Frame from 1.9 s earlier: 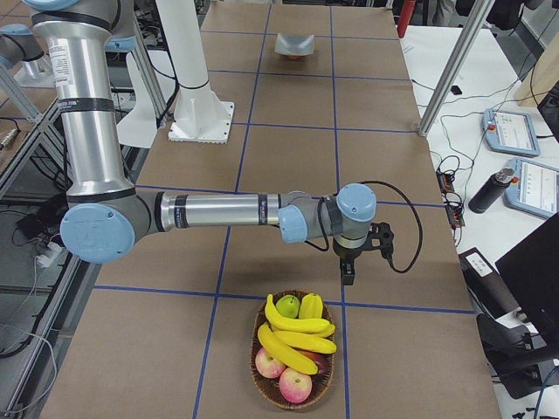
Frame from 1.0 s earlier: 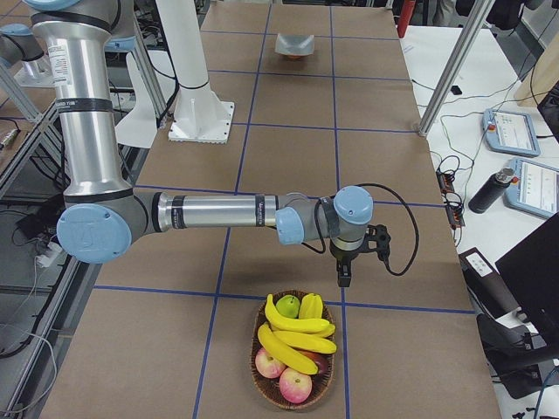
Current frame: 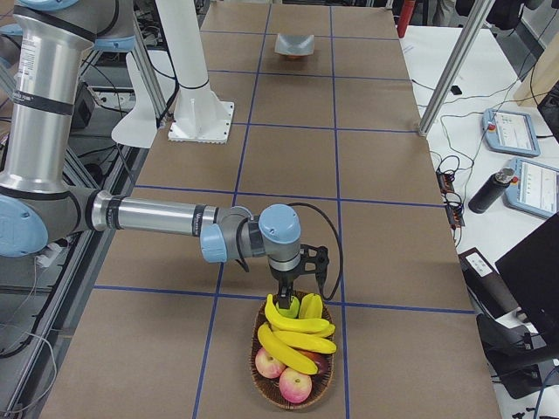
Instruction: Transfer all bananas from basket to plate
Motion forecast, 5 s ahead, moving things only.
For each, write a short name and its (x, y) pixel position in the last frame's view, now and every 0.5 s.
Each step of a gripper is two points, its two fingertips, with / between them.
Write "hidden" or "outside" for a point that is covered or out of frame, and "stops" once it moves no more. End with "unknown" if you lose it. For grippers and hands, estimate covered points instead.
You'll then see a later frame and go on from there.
yellow banana: (285, 351) (285, 351) (285, 351) (285, 351) (285, 351) (291, 348) (298, 344) (301, 339) (296, 333) (292, 329) (305, 297)
robot's right gripper: (292, 272)/(289, 302) (273, 304)/(261, 335) (275, 318)/(260, 348) (273, 324)/(256, 354) (276, 325)/(259, 354) (274, 329)/(258, 355) (276, 333)/(268, 346) (285, 319)/(279, 332) (274, 317)/(267, 331) (270, 316)/(263, 330) (276, 286)/(271, 300)

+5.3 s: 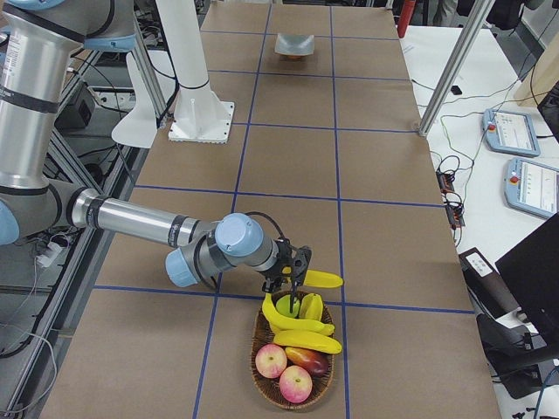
yellow banana: (313, 278) (330, 219) (347, 162) (342, 139) (337, 116) (333, 94) (331, 90) (330, 87) (329, 85) stops
robot's left gripper: outside outside/(331, 3) (338, 12)/(340, 16) (337, 34)/(341, 37) (332, 50)/(338, 53) (336, 70)/(343, 72) (336, 77)/(345, 77) (332, 81)/(342, 80) (329, 83)/(339, 83) (330, 85)/(338, 84) (331, 86)/(336, 86)
robot's right gripper: (289, 267)/(285, 281) (319, 212)/(318, 225) (328, 152)/(326, 163) (323, 110)/(322, 120) (320, 94)/(319, 104) (315, 87)/(314, 97) (313, 85)/(312, 95) (313, 82)/(312, 92) (313, 79)/(312, 89) stops

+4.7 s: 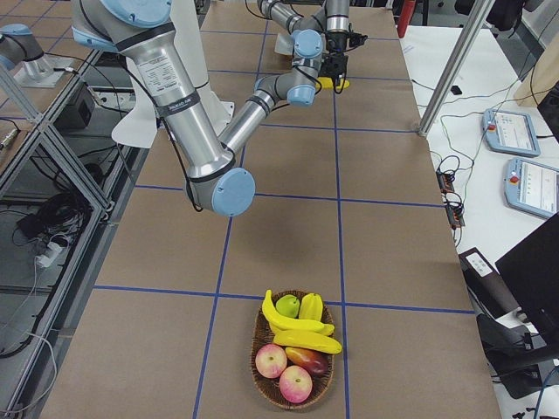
yellow banana: (329, 82) (329, 82) (326, 76) (317, 60) (312, 48) (311, 38) (303, 37) (299, 38) (299, 42) stops
robot's left gripper: (331, 86)/(337, 85) (331, 86)/(335, 86) (330, 85)/(334, 85) (320, 70)/(323, 69) (322, 43)/(325, 43) (315, 36)/(317, 38) (306, 37)/(308, 39) (304, 38)/(306, 41) (304, 40)/(306, 43) (303, 40)/(305, 44) (303, 35)/(305, 41)
robot's right gripper: (312, 77)/(311, 87) (312, 75)/(311, 88) (312, 72)/(310, 95) (317, 97)/(313, 120) (327, 120)/(321, 144) (330, 134)/(324, 156) (331, 137)/(325, 159) stops

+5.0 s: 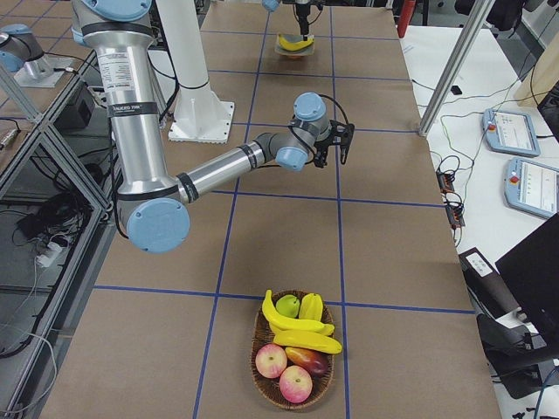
robot's left gripper: (303, 35)/(305, 41) (304, 22)/(305, 28) (308, 19)/(308, 24) (309, 18)/(309, 24) (309, 17)/(309, 23) (308, 16)/(309, 22) stops
robot's right gripper: (332, 139)/(325, 162) (329, 167)/(325, 191) (316, 224)/(312, 250) (288, 263)/(276, 289) (280, 286)/(262, 310) (283, 290)/(263, 313) (283, 288)/(263, 310) (279, 291)/(259, 313) (277, 296)/(256, 318) (277, 296)/(257, 317) (273, 301)/(263, 312)

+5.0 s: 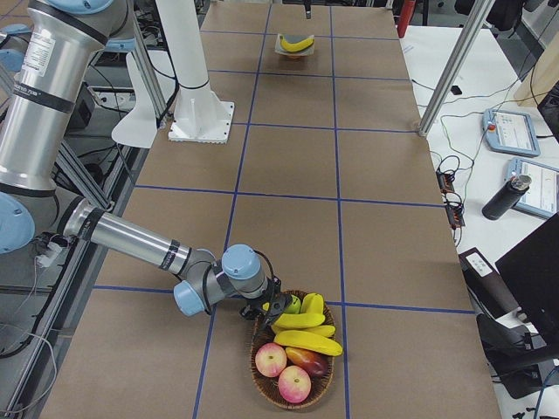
curved yellow banana: (291, 319) (290, 309) (289, 299) (294, 291) (298, 284) (309, 245) (326, 180) (342, 118) (340, 105) (339, 92) (337, 82)
robot's left gripper: (308, 12)/(308, 18) (308, 13)/(309, 18) (309, 13)/(311, 18) (309, 14)/(311, 18) (313, 15)/(315, 20) (329, 21)/(335, 23) (330, 44)/(338, 45) (332, 55)/(340, 54) (332, 67)/(340, 64) (332, 75)/(342, 71) (331, 77)/(343, 71)
robot's right gripper: (273, 301)/(263, 312) (273, 298)/(264, 309) (267, 288)/(258, 299) (262, 290)/(255, 302) (275, 276)/(268, 288) (309, 228)/(304, 239) (327, 164)/(324, 175) (320, 116)/(317, 126) (312, 97)/(309, 106) (311, 86)/(307, 94) (314, 77)/(310, 86)

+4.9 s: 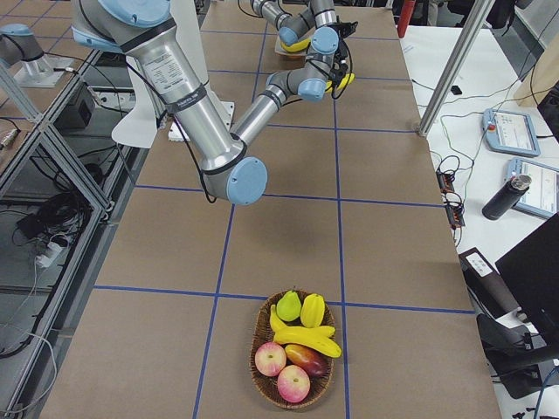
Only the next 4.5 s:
curved yellow banana: (337, 83) (337, 78) (338, 74) (338, 71) (337, 70) (334, 68) (327, 60) (320, 52) (313, 45) (306, 43)
robot's left gripper: (331, 76)/(342, 71) (332, 76)/(343, 71) (332, 76)/(344, 70) (332, 76)/(344, 70) (336, 77)/(342, 74) (337, 78)/(343, 74) (336, 77)/(342, 73) (328, 69)/(333, 66) (321, 47)/(326, 46) (311, 45)/(316, 45)
robot's right gripper: (313, 79)/(309, 88) (315, 74)/(310, 83) (314, 69)/(309, 78) (313, 66)/(308, 75) (311, 66)/(306, 75) (311, 65)/(306, 75) (316, 60)/(304, 81) (317, 79)/(306, 100) (328, 106)/(316, 127) (334, 123)/(322, 144)

